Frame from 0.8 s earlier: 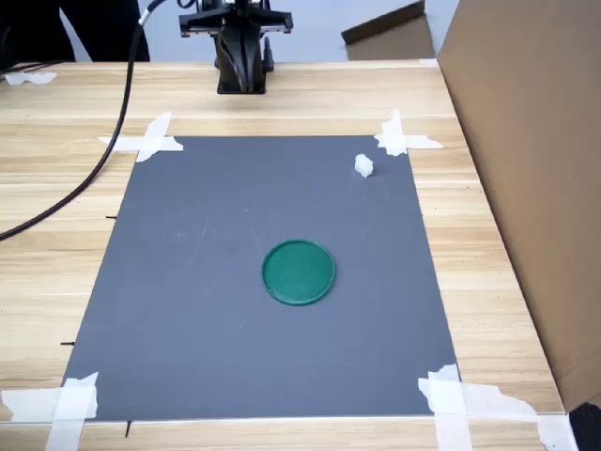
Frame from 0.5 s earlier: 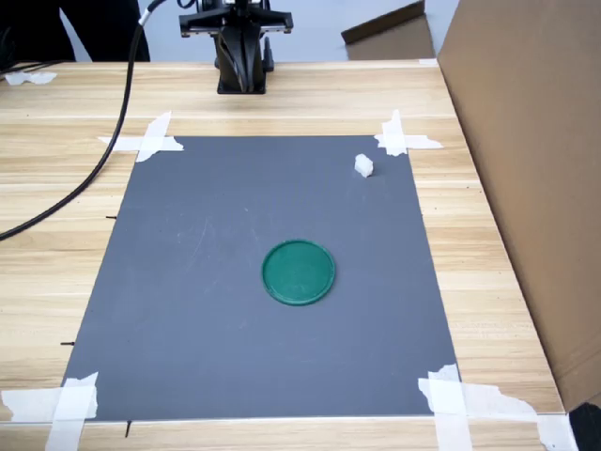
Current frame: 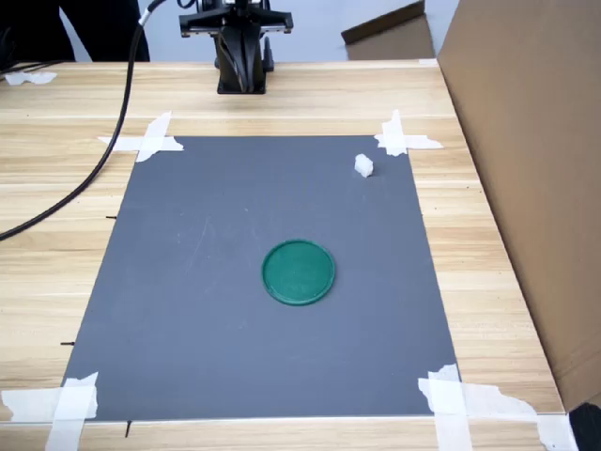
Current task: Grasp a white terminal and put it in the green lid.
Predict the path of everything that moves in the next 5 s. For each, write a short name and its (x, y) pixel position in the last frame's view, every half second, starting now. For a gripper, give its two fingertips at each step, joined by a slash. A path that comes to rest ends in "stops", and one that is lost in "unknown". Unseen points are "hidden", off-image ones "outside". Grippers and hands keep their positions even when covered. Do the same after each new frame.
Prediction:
gripper: (248, 91)/(248, 91) (249, 72)/(249, 72) (279, 28)/(279, 28) outside outside/(297, 10) outside/(341, 31) (361, 43)/(345, 73) (361, 103)/(351, 134) (371, 114)/(365, 146) (371, 125)/(364, 155) (369, 146)/(361, 177)

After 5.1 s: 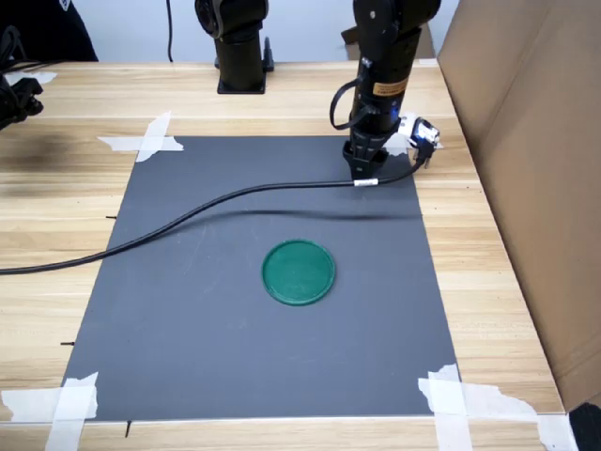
white terminal block: hidden (364, 167) (370, 149) (349, 133) (279, 212) (295, 256) (299, 262) stops
gripper: (370, 150)/(361, 181) (358, 161)/(354, 173) (365, 144)/(364, 149) (333, 124)/(327, 130) (273, 218)/(267, 224) (293, 250)/(288, 257) (298, 251)/(286, 267) (304, 223)/(275, 255) (303, 75)/(243, 86) outside outside

